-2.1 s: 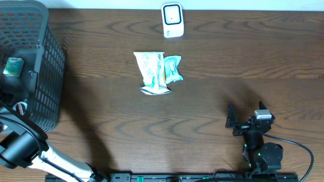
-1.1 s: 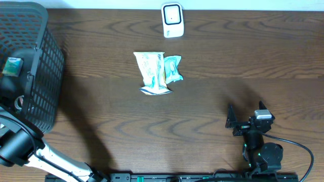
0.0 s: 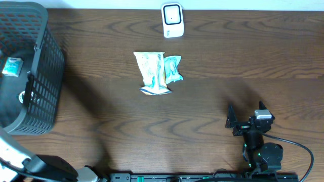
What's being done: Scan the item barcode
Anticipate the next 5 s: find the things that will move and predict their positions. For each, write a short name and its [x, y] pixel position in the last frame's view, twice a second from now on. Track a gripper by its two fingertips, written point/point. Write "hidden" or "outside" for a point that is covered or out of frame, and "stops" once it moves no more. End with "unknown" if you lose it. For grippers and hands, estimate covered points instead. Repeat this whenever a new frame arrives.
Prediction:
orange tissue pack: hidden hidden hidden [122, 53] [128, 64] [129, 71] [129, 74] stops
robot's left gripper: outside [25, 33]/[25, 32] [93, 45]/[94, 44] [115, 57]/[115, 57] [119, 66]/[119, 65] [122, 75]/[129, 62] [107, 64]/[120, 58] [99, 62]/[115, 63] [102, 69]/[108, 70] [109, 69]/[110, 69] [120, 76]/[120, 76]

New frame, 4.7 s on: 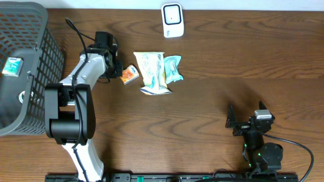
orange tissue pack: [129, 74] [132, 76] [133, 76] [134, 76] [134, 76] [133, 76] [133, 78] [134, 82] stops
robot's left gripper: [113, 73]/[114, 73] [121, 77]/[122, 77] [121, 86]/[122, 86] [127, 88]/[128, 88] [131, 95]/[132, 95] [120, 76]/[121, 75] [121, 68]/[122, 68] [126, 83]/[126, 83] [127, 92]/[127, 91] [128, 94]/[128, 94] [136, 97]/[137, 97]

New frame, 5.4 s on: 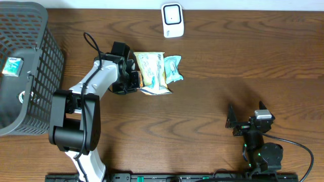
orange tissue pack: [136, 80] [135, 76] stops
robot's left gripper: [134, 90]/[135, 90] [132, 84]/[132, 84] [119, 67]/[137, 65] [50, 21]/[81, 9] outside outside/[2, 10] outside/[9, 45] outside/[19, 60] [8, 60]/[26, 63] [15, 63]/[29, 66] [13, 67]/[25, 69]

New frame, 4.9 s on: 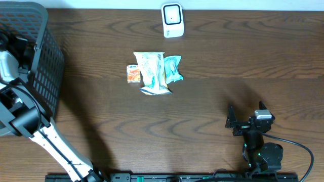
teal tissue pack: hidden hidden hidden [14, 28] [59, 41] [103, 54] [113, 66] [115, 71] [117, 73] [119, 77] [120, 77]
robot's left gripper: [13, 66]/[26, 68] [16, 69]/[18, 69] [5, 38]/[6, 37] [18, 33]/[19, 31] [80, 32]/[82, 32] [108, 47]/[109, 47] [113, 64]/[114, 64] [114, 67]/[116, 67] [117, 71]/[118, 71] [118, 75]/[126, 74] [111, 56]/[127, 53]

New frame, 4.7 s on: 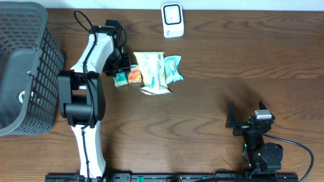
robot's left gripper: [116, 75]/[127, 74] [100, 32]/[118, 28] [27, 20]/[47, 9] outside [2, 98]/[18, 82] [17, 105]/[36, 90] [20, 104]/[39, 89] [21, 109]/[38, 93] [28, 104]/[39, 94] [31, 99]/[41, 89] outside

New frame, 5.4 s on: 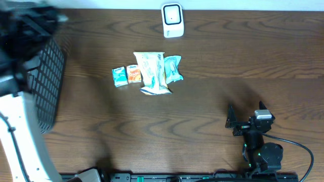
robot's left gripper: [57, 22]/[66, 12] [149, 35]/[163, 32] [186, 53]/[199, 54] [184, 66]/[200, 67] [181, 59]/[200, 59] [132, 53]/[157, 53] [68, 73]/[95, 60] [62, 91]/[89, 78] stops
robot's right gripper: [231, 104]/[258, 102] [231, 104]/[258, 102] [231, 104]/[258, 102] [231, 104]/[258, 102] [231, 104]/[258, 102] [231, 104]/[258, 102] [231, 104]/[258, 102] [231, 104]/[258, 102] [231, 104]/[258, 102] [231, 104]/[258, 102] [221, 107]/[242, 102]

